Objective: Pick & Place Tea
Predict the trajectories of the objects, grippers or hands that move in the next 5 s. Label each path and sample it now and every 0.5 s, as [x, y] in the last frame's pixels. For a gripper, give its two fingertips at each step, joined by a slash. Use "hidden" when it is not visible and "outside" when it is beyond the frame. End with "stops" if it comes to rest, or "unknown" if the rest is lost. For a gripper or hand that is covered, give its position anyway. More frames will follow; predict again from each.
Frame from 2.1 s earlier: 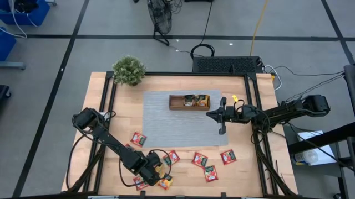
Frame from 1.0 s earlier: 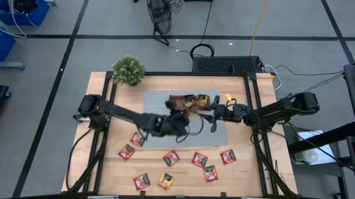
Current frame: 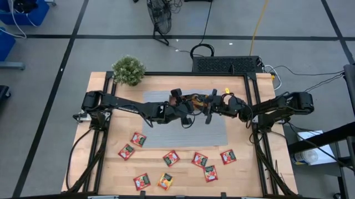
robot's left gripper: [192, 100]/[192, 100] [192, 100]/[192, 101] [190, 98]/[193, 104] [186, 103]/[188, 113] [177, 101]/[180, 109] [177, 103]/[179, 111] stops
robot's right gripper: [194, 104]/[195, 99] [195, 102]/[195, 102] [196, 102]/[196, 102] [208, 97]/[208, 97] [206, 102]/[206, 102] [201, 102]/[201, 102] [203, 99]/[204, 98] [204, 97]/[206, 94] [203, 98]/[205, 95] [202, 100]/[202, 100] [202, 101]/[202, 101]

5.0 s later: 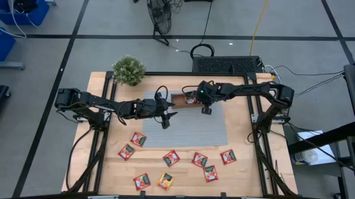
yellow tea packet: [165, 181] [165, 181] [165, 181] [165, 181] [165, 181] [165, 181] [165, 181] [165, 180] [163, 176] [176, 137] [181, 111]
robot's left gripper: [176, 105]/[178, 112] [176, 105]/[178, 112] [176, 105]/[178, 112] [170, 125]/[170, 133] [161, 159]/[162, 168] [164, 181]/[164, 190] [164, 185]/[163, 194] [165, 182]/[164, 190] [163, 179]/[163, 179] [177, 132]/[177, 133] [179, 112]/[179, 112]
robot's right gripper: [202, 101]/[202, 101] [203, 99]/[203, 99] [200, 98]/[200, 98] [195, 106]/[195, 106] [195, 114]/[195, 114] [197, 119]/[197, 119] [197, 121]/[197, 121] [197, 121]/[197, 121] [197, 121]/[197, 121] [193, 117]/[194, 116] [191, 114]/[191, 109]

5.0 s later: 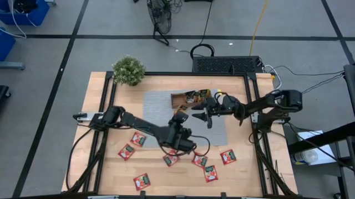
yellow tea packet: [181, 111] [186, 114] [186, 116] [186, 117] [198, 99] [203, 95] stops
robot's left gripper: [179, 112]/[179, 112] [185, 116]/[185, 116] [187, 118]/[187, 119] [194, 131]/[193, 135] [194, 143]/[191, 149] [182, 118]/[181, 124] [178, 115]/[178, 121] stops
robot's right gripper: [191, 114]/[191, 109] [190, 114]/[189, 109] [190, 115]/[189, 112] [190, 117]/[190, 117] [199, 93]/[199, 93] [206, 95]/[206, 95] [204, 99]/[204, 99] [204, 95]/[204, 94] [205, 94]/[206, 90] [213, 128]/[213, 122] [227, 162]/[227, 159]

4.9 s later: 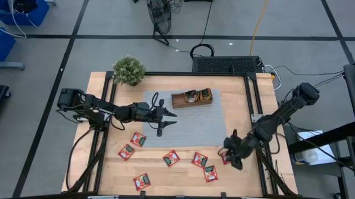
red tea packet: [228, 157] [229, 157] [230, 149] [227, 135] [223, 136] [222, 136] [222, 136] [222, 137] [223, 138] [222, 137] [215, 132]
robot's right gripper: [225, 161]/[225, 157] [231, 163]/[231, 163] [233, 150]/[233, 150] [229, 133]/[229, 133] [216, 133]/[216, 133] [217, 138]/[217, 138] [229, 144]/[228, 137] [226, 144]/[225, 137] [223, 146]/[222, 143] [221, 144]/[221, 144] [213, 137]/[213, 137]

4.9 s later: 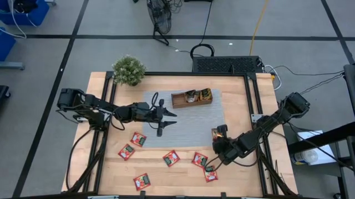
red tea packet: [217, 134] [204, 122] [190, 113] [189, 111] [189, 111] [189, 111] [179, 100] [177, 97] stops
robot's left gripper: [178, 116]/[178, 122] [178, 116]/[178, 122] [179, 115]/[178, 121] [180, 103]/[183, 109] [188, 106]/[191, 112] [187, 106]/[187, 107] [183, 97]/[183, 97] [177, 94]/[177, 94] stops
robot's right gripper: [215, 139]/[215, 139] [199, 127]/[199, 127] [187, 118]/[187, 118] stops

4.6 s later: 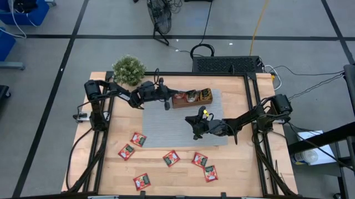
red tea packet: [210, 174] [210, 174] [210, 174] [210, 174] [210, 174] [210, 174] [210, 173] [206, 168] [200, 160] [194, 152] [187, 132]
robot's left gripper: [179, 92]/[179, 92] [178, 91]/[178, 91] [177, 89]/[178, 92] [181, 100]/[181, 105] [169, 109]/[169, 114] [162, 103]/[162, 109] stops
robot's right gripper: [185, 118]/[185, 117] [185, 118]/[185, 117] [185, 118]/[185, 117] [185, 118]/[185, 118] [187, 142]/[187, 141] [209, 179]/[207, 175] [215, 180]/[212, 173] [216, 182]/[213, 176] [213, 176]/[213, 175] [207, 166]/[207, 166] [189, 132]/[189, 132]

